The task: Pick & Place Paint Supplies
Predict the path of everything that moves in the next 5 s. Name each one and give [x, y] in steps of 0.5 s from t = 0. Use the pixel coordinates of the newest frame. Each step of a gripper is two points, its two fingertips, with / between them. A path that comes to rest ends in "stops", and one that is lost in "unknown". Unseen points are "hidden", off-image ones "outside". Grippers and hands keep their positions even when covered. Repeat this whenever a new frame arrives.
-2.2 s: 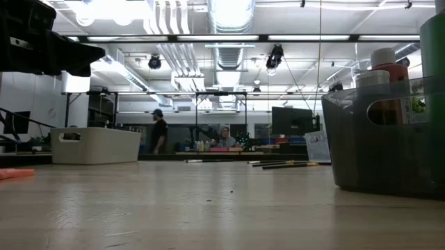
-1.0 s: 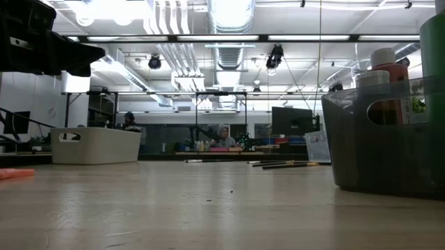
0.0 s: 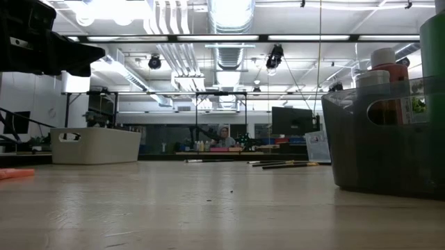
robot's right gripper: outside outside [200, 32]/[202, 43] [214, 59]/[215, 65] [262, 88]/[257, 88] [281, 98]/[273, 97] [291, 102]/[279, 101] [308, 117]/[294, 117] [314, 140]/[299, 138] [322, 159]/[307, 155] [322, 160]/[308, 157]

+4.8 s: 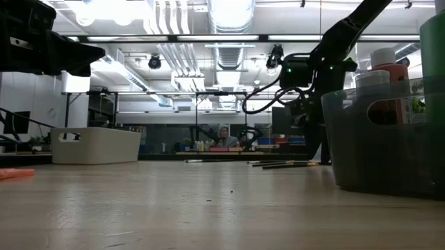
black paintbrush: [291, 166] [291, 166] [291, 166] [291, 166] [291, 166] [291, 166] [291, 166] [290, 166] [288, 165] [287, 163] [285, 148]
robot's right gripper: [323, 161]/[310, 158] [320, 157]/[304, 154] [323, 166]/[307, 164] [323, 165]/[306, 164] [325, 166]/[307, 165] [324, 167]/[307, 165] [320, 168]/[312, 167] [316, 168]/[314, 168] [314, 168]/[314, 168] [314, 167]/[313, 167] [306, 151]/[306, 151]

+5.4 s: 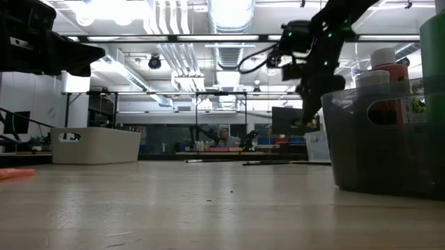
black paintbrush: [285, 120] [309, 105] [321, 118] hidden hidden hidden hidden hidden hidden hidden hidden
robot's right gripper: [303, 123]/[303, 123] [329, 107]/[329, 107] [346, 111]/[346, 111] [361, 109]/[361, 109] [375, 108]/[375, 108] [374, 118]/[374, 118] [369, 131]/[369, 131] [370, 133]/[369, 132] [367, 129]/[366, 126] [324, 89]/[327, 87] [303, 99]/[308, 100]

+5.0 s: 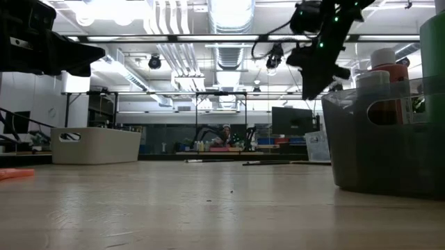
black paintbrush: [319, 163] [319, 163] [319, 163] [319, 163] [319, 163] [319, 163] [319, 163] [320, 163] [322, 161] [323, 158] [324, 151]
robot's right gripper: [303, 99]/[308, 100] [306, 121]/[310, 121] [331, 129]/[334, 128] [345, 143]/[348, 142] [347, 155]/[349, 155] [347, 156]/[349, 155] [348, 166]/[351, 165] [349, 166]/[351, 166] [348, 166]/[349, 166] [345, 163]/[345, 163] [337, 151]/[337, 151]

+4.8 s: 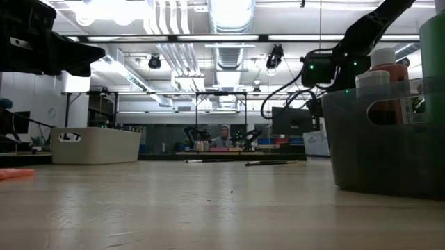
black paintbrush: [324, 156] [326, 141] [329, 131] hidden hidden hidden hidden hidden hidden hidden hidden
robot's right gripper: [340, 156]/[340, 156] [332, 139]/[332, 139] [332, 108]/[332, 108] [356, 95]/[356, 95] [369, 113]/[369, 113] [360, 125]/[360, 125] [362, 130]/[362, 130] [362, 130]/[362, 130] [362, 132]/[360, 128] [335, 113]/[333, 110] [309, 115]/[305, 113]

